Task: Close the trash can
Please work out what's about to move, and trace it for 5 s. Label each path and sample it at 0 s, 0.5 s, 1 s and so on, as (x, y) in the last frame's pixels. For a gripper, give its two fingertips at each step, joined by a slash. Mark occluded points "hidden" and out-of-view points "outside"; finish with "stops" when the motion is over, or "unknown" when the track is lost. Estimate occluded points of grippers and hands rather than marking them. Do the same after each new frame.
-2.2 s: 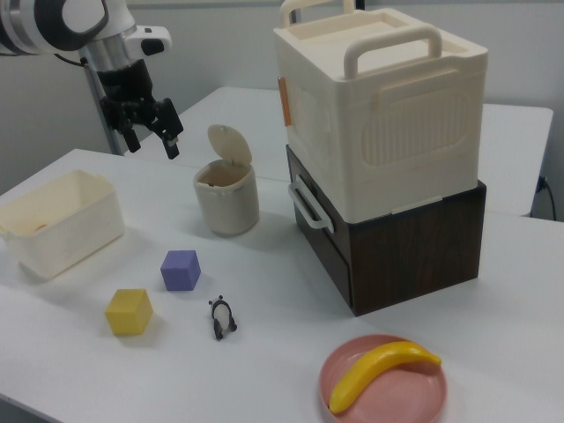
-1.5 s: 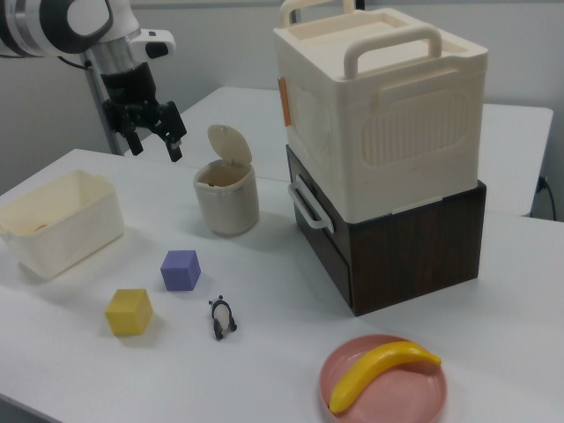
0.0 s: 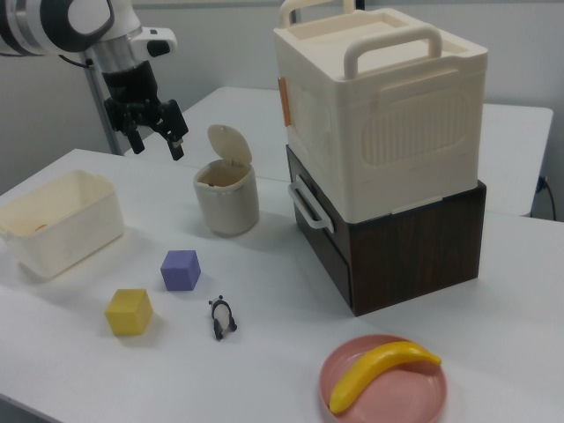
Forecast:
gripper: (178, 157)/(142, 152) (179, 156)/(142, 152) (194, 135)/(158, 132) (218, 130)/(182, 128) (226, 124)/(193, 124) (205, 141)/(184, 140) (180, 147)/(180, 147) (196, 133)/(196, 133) (226, 119)/(226, 119) (240, 118)/(240, 118) (232, 111)/(231, 111)

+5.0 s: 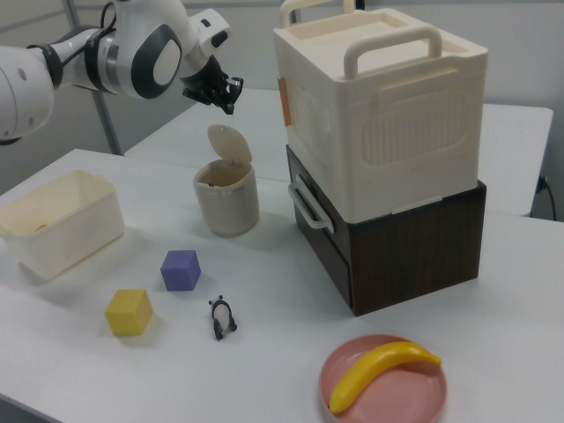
gripper: (231, 110)/(231, 110) (225, 102)/(225, 102) (228, 99)/(227, 99) (213, 93)/(213, 94) (212, 95)/(212, 95) (220, 108)/(220, 108) (226, 115)/(226, 115) (228, 123)/(228, 123) (228, 123)/(228, 123) (227, 120)/(227, 120) (227, 116)/(226, 116)

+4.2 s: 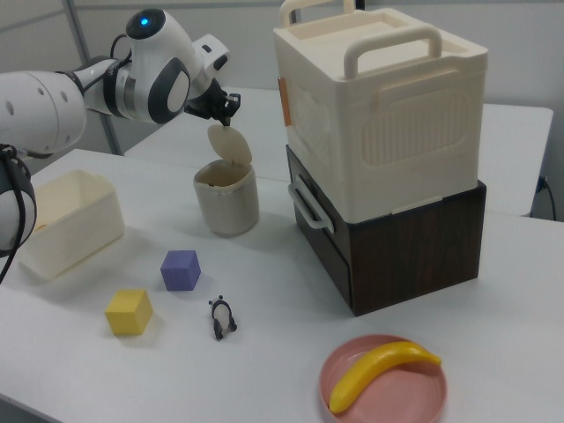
gripper: (228, 123)/(228, 123) (226, 116)/(226, 116) (229, 120)/(229, 120) (230, 124)/(230, 124) (229, 124)/(229, 124) (228, 126)/(227, 126) (223, 125)/(223, 125) (223, 125)/(223, 125) (223, 129)/(223, 129) (223, 130)/(222, 130) (220, 135)/(219, 135)

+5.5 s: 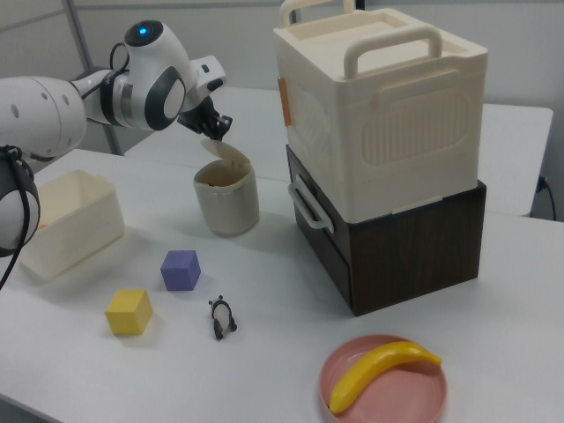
cream trash can lid: (226, 152) (224, 158) (223, 164) (223, 167) (224, 170) stops
gripper: (219, 142)/(219, 142) (218, 148)/(217, 148) (217, 159)/(217, 159) (216, 167)/(216, 167) (216, 174)/(215, 174) (215, 177)/(215, 177) (215, 179)/(215, 179) (216, 161)/(215, 161) (207, 111)/(207, 111) (165, 130)/(155, 128) (174, 133)/(144, 129)

